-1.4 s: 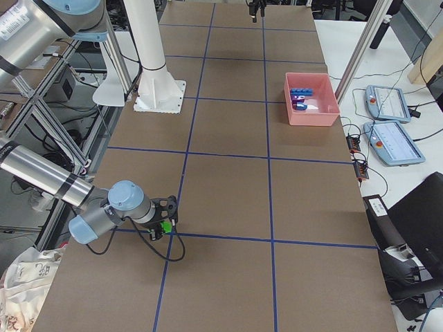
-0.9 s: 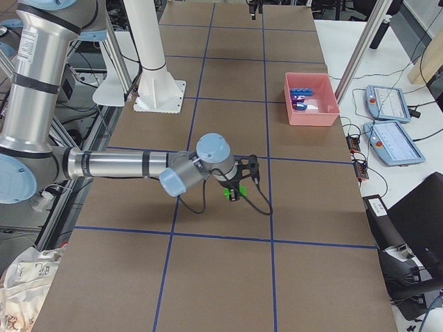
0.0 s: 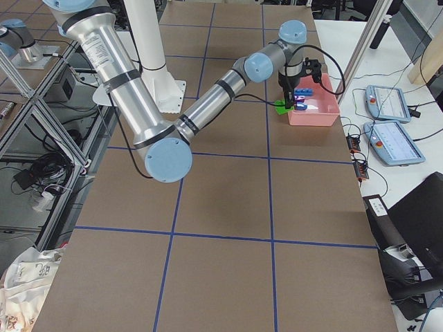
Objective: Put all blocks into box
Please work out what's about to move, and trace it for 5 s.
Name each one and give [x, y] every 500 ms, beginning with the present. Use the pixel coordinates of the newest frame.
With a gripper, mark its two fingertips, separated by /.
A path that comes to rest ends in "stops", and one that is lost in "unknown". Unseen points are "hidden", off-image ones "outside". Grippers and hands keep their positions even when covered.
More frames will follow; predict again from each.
green block: [284, 107] [295, 99] [306, 91] [308, 100] [307, 111] stops
robot's left gripper: outside/[255, 1] outside outside outside outside outside outside stops
robot's right gripper: [287, 101]/[288, 107] [295, 76]/[295, 81] [308, 81]/[309, 85] [314, 95]/[315, 99] [312, 91]/[314, 100] [310, 84]/[313, 94] [307, 96]/[313, 108] [300, 132]/[308, 148] [266, 171]/[270, 190] [232, 202]/[231, 224] [221, 207]/[221, 231]

